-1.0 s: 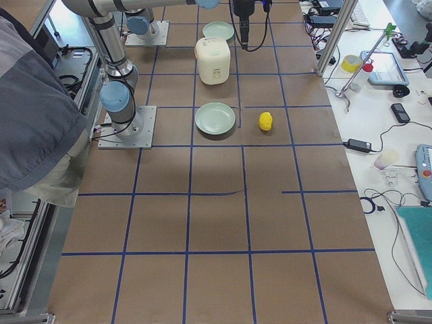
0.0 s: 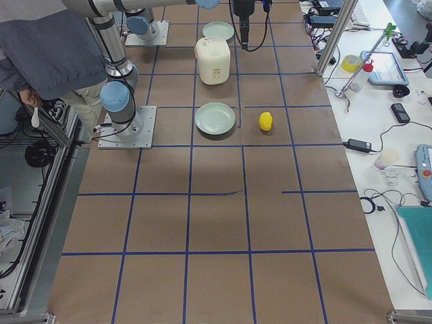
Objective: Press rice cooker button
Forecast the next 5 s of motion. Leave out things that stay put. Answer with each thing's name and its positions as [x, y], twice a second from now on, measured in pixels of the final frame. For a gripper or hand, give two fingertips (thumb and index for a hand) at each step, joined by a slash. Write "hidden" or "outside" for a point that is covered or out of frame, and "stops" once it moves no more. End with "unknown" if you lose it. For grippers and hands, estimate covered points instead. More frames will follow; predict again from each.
cream rice cooker lid: [213, 48] [213, 48] [213, 48] [213, 48] [213, 48] [213, 48] [213, 48] [213, 47] [212, 43] [211, 39] [210, 32]
white rice paddle: [35, 117] [45, 91] hidden hidden hidden hidden hidden hidden hidden hidden hidden
black robot gripper: [244, 49]/[244, 48] [242, 48]/[242, 47] [238, 45]/[238, 44] [234, 43]/[234, 41] [223, 45]/[223, 44] [216, 48]/[216, 47] [215, 52]/[215, 50] [215, 52]/[215, 51] [219, 50]/[219, 48] [223, 47]/[223, 46] [231, 47]/[231, 46]
human hand: [36, 105]/[41, 105] [47, 80]/[51, 82] outside outside outside outside outside outside outside outside outside

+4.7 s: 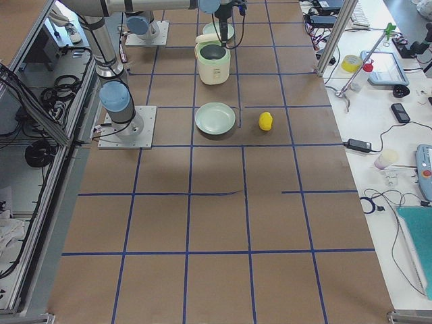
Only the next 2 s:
cream rice cooker lid: [211, 38] [210, 29] [210, 23] stops
black robot gripper: [224, 47]/[224, 45] [234, 47]/[234, 46] [241, 47]/[241, 46] stops

